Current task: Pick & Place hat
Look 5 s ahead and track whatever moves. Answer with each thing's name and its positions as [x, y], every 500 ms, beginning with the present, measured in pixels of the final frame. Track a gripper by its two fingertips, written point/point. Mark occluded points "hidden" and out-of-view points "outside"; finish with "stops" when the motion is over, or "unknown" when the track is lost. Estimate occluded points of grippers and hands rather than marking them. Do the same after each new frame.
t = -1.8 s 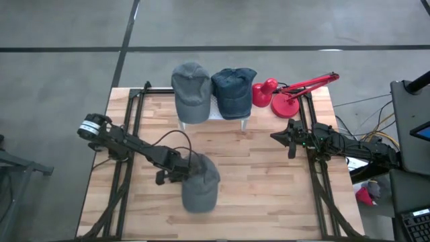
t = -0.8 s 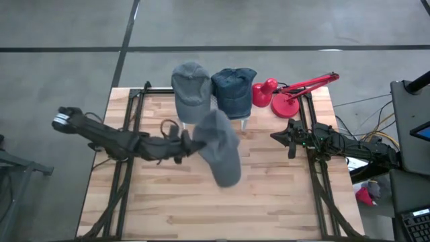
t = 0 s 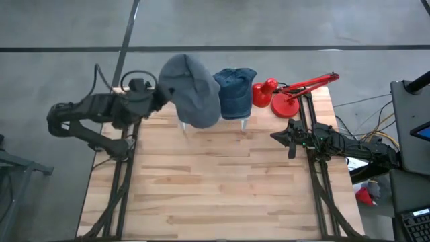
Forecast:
gray baseball cap: [191, 90] [193, 79] [192, 75] [191, 80] [191, 87] [193, 90] stops
robot's left gripper: [169, 87]/[169, 87] [172, 74]/[172, 74] [177, 67]/[177, 67] [165, 75]/[165, 75] [172, 80]/[172, 80] [174, 86]/[175, 86] [174, 87]/[177, 85] [170, 83]/[178, 80] [161, 80]/[168, 78] [152, 81]/[158, 83] [157, 85]/[161, 90]

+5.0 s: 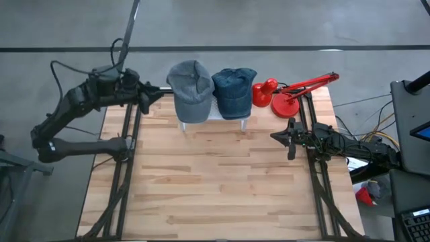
robot's left gripper: [157, 87]/[161, 92] [162, 100]/[164, 105] [161, 107]/[162, 113] [160, 114]/[160, 120] [164, 118]/[163, 124] [169, 128]/[168, 135] [169, 132]/[168, 140] [170, 134]/[170, 142] stops

